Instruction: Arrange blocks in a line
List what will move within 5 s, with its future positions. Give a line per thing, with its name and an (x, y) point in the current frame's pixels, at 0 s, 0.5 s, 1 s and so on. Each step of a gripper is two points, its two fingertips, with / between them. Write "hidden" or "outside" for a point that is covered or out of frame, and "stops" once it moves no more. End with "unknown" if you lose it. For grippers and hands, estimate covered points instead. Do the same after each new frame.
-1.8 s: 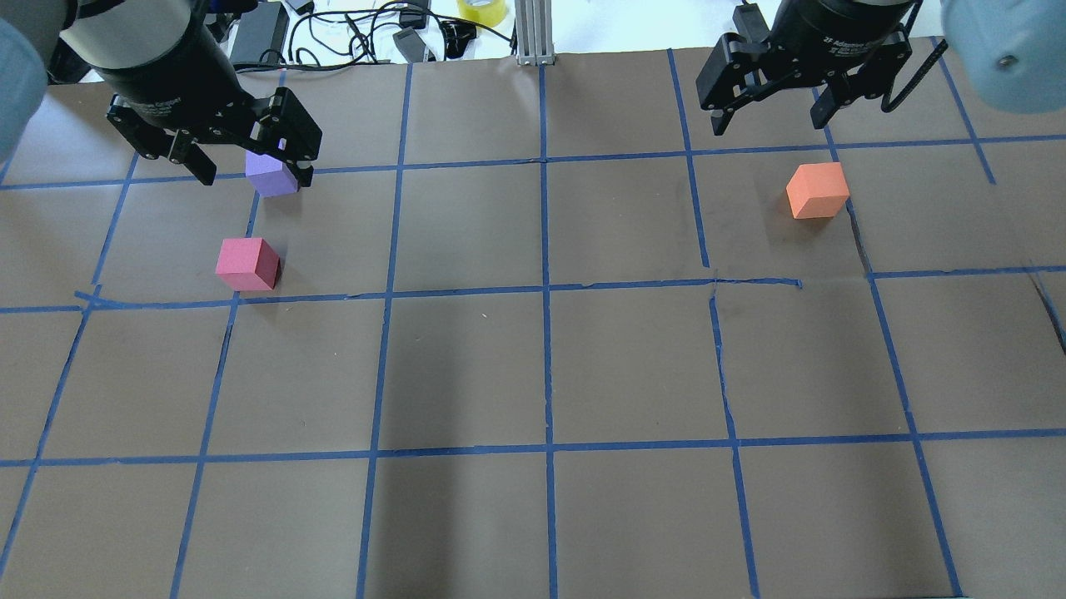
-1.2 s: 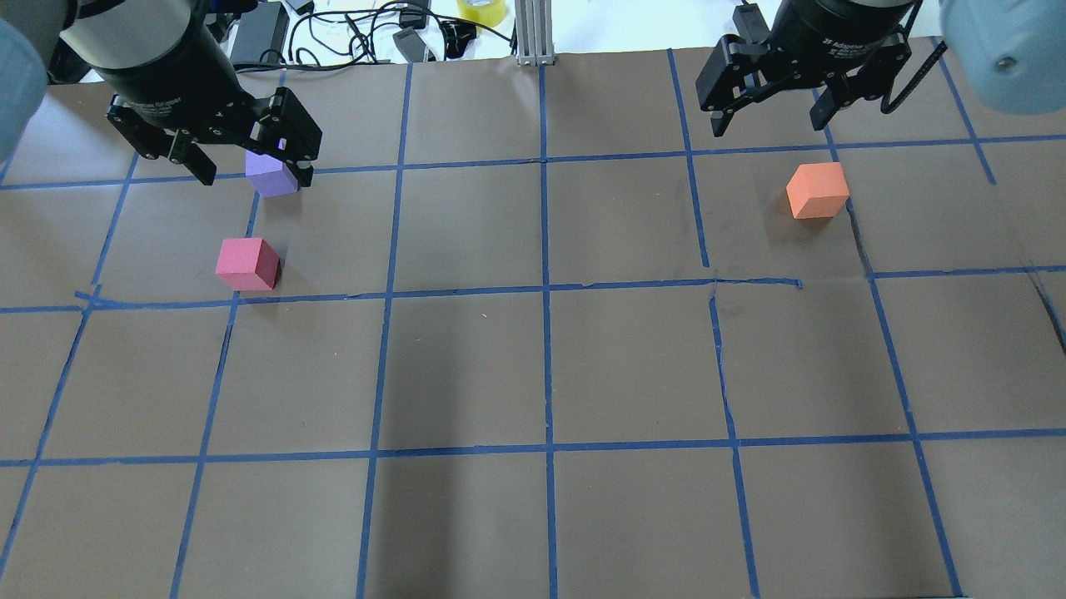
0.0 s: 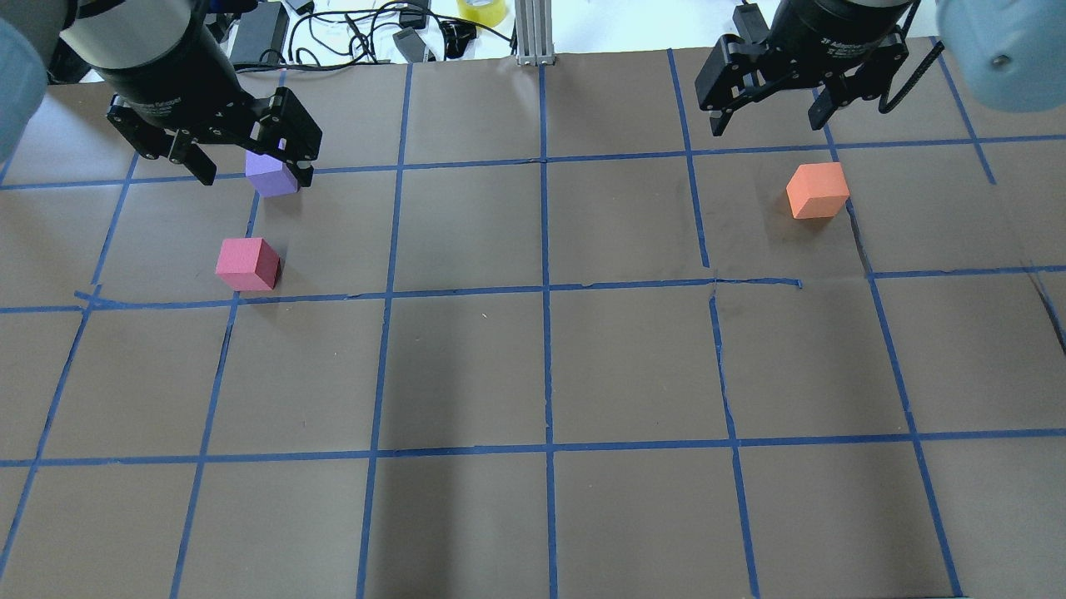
orange block: (818, 190) (818, 190) (818, 190) (818, 190) (818, 190) (818, 190) (818, 190) (818, 190) (819, 186) (803, 175) (735, 170)
robot's right gripper: (719, 126)/(809, 121) (779, 86)/(870, 88) (852, 73)/(935, 79) (822, 126)/(886, 124) (803, 158)/(859, 153) (794, 166)/(847, 160) (792, 177)/(842, 171) (797, 185)/(835, 180) (801, 183)/(834, 178) (789, 167)/(823, 162) (723, 161)/(757, 155)

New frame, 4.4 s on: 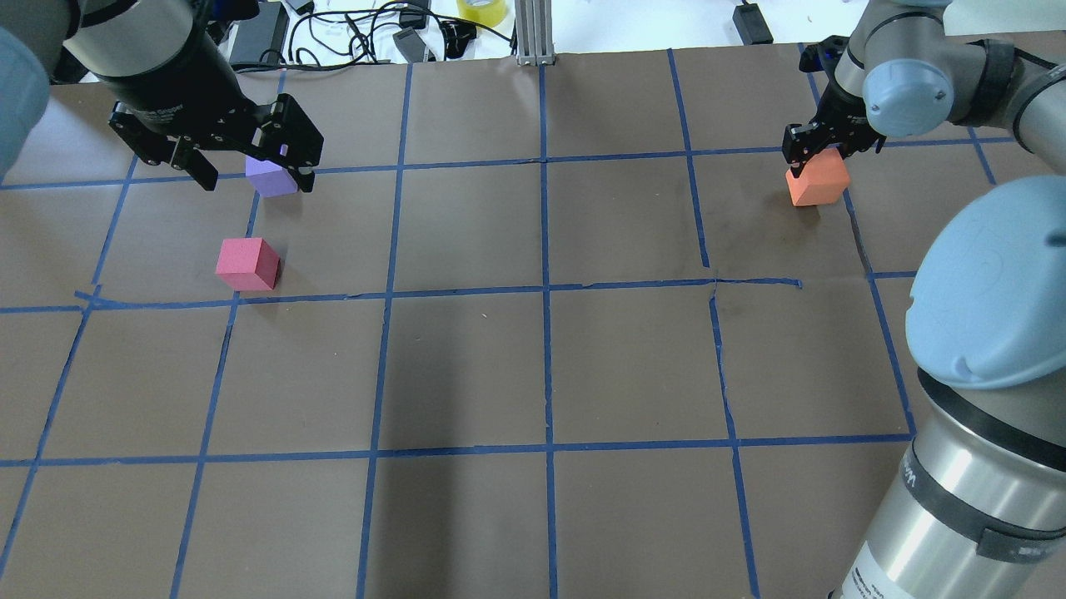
orange block: (818, 176) (749, 171) (670, 174) (588, 187) (547, 190) (531, 194) (530, 197) (530, 201) (527, 202) stops
robot's left gripper: (219, 185)/(308, 185) (219, 185)/(308, 185) (218, 185)/(307, 185) (218, 185)/(307, 185) (218, 185)/(307, 185) (217, 185)/(306, 185) (219, 187)/(307, 188) (219, 188)/(307, 189) (206, 185)/(293, 187) (192, 189)/(280, 190) (189, 190)/(278, 190)
robot's right gripper: (797, 171)/(830, 166) (740, 161)/(774, 155) (648, 167)/(681, 163) (564, 183)/(598, 180) (525, 186)/(558, 186) (516, 185)/(550, 184) (516, 190)/(550, 189) (515, 194)/(549, 193) (510, 194)/(545, 194) (507, 195)/(542, 195) (501, 194)/(549, 195)

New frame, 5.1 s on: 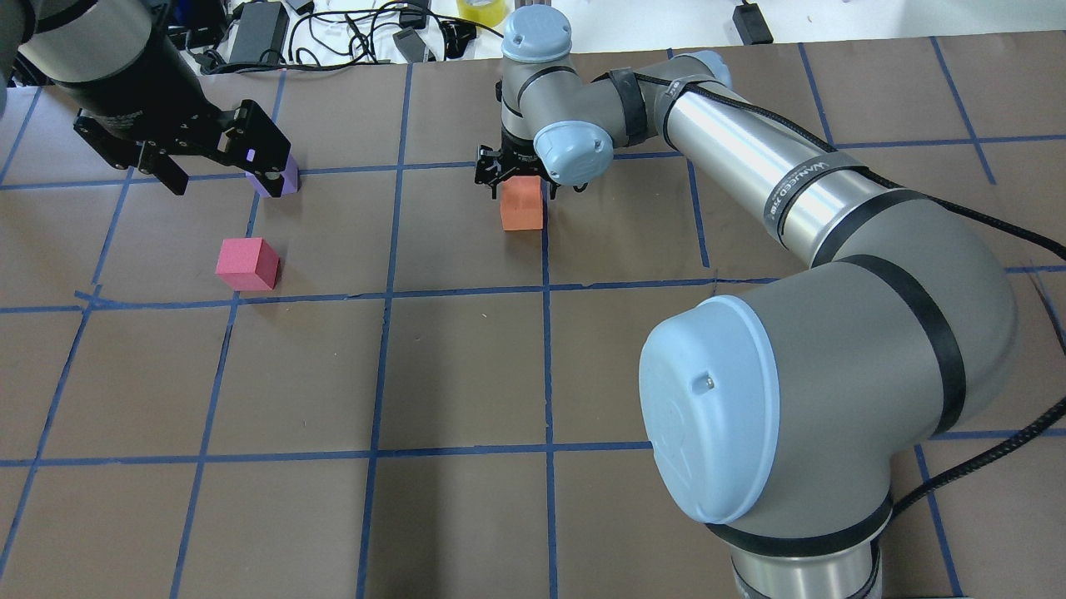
orange block: (521, 203) (521, 203) (521, 203) (521, 203) (521, 203) (521, 203) (521, 203) (521, 203) (500, 197) (438, 178) (378, 170)
robot's left gripper: (189, 189)/(277, 190) (186, 182)/(275, 182) (237, 172)/(324, 167) (360, 163)/(434, 158) (439, 181)/(502, 173) (484, 185)/(542, 177) (494, 192)/(549, 185) (491, 202)/(543, 196) (501, 204)/(535, 199) (451, 182)/(484, 177) (335, 164)/(369, 160)
robot's right gripper: (500, 192)/(551, 193) (513, 136)/(574, 138) (593, 115)/(671, 118) (658, 132)/(742, 134) (738, 108)/(825, 108) (733, 91)/(821, 93) (703, 107)/(793, 112) (674, 130)/(761, 133) stops

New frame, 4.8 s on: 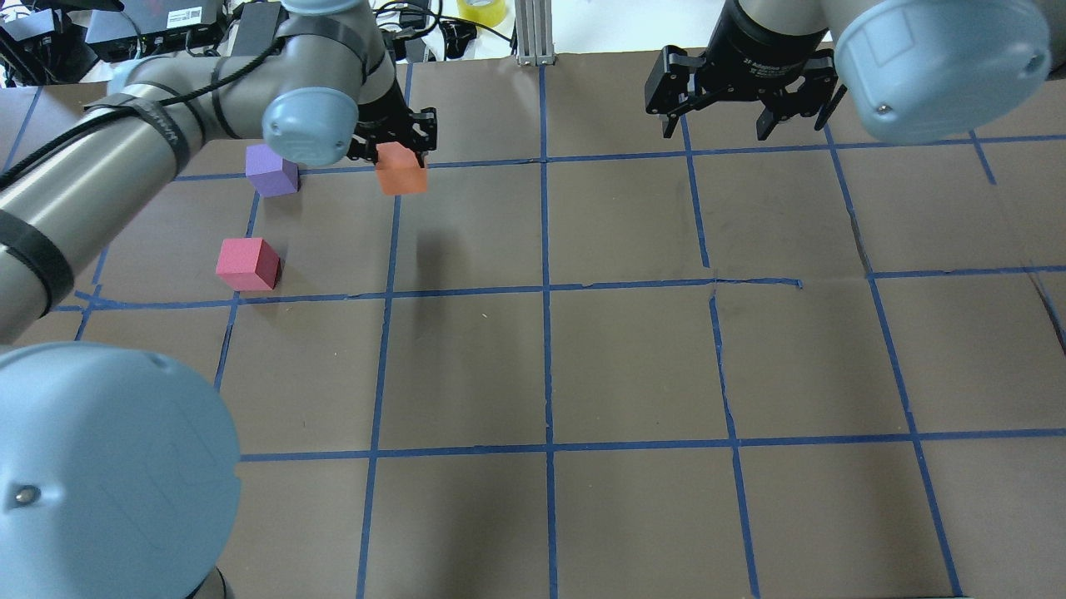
orange block: (400, 166) (342, 175) (285, 185) (246, 194) (258, 204) (262, 208) (263, 211) stops
robot's left gripper: (383, 169)/(417, 164) (265, 163)/(300, 161) (222, 179)/(255, 179) (230, 195)/(261, 195) (243, 204)/(274, 204) (247, 210)/(277, 209) (247, 212)/(277, 211) (248, 214)/(278, 214) stops

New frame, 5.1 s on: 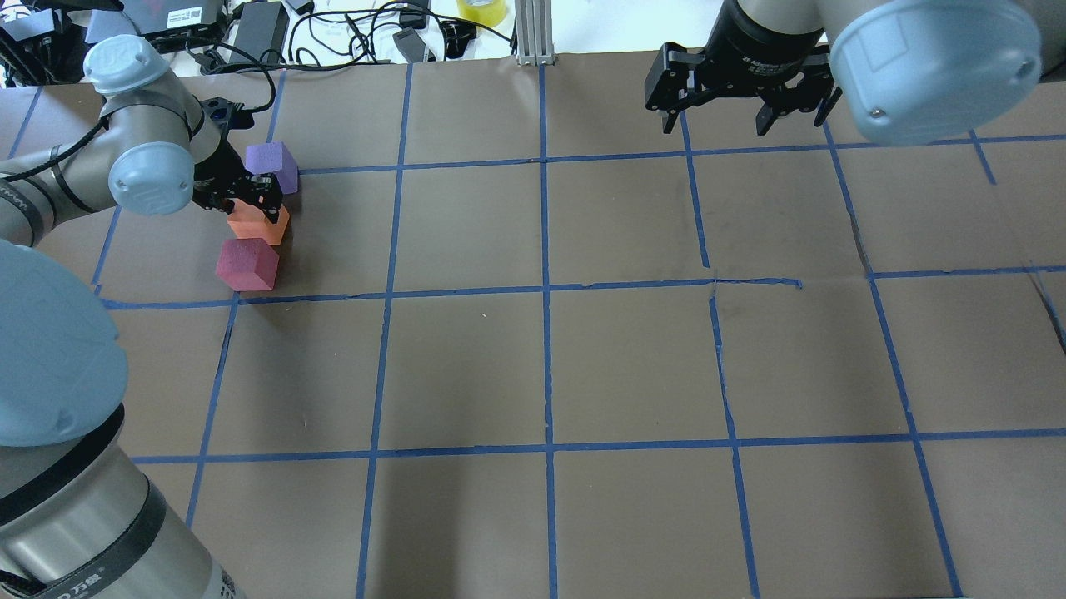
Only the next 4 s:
robot's left gripper: (244, 220)/(274, 220) (245, 220)/(275, 218) (246, 221)/(276, 218) (233, 213)/(277, 210) (212, 199)/(264, 197) (207, 177)/(270, 177) (238, 186)/(320, 188) (244, 189)/(330, 186) (241, 197)/(328, 194)

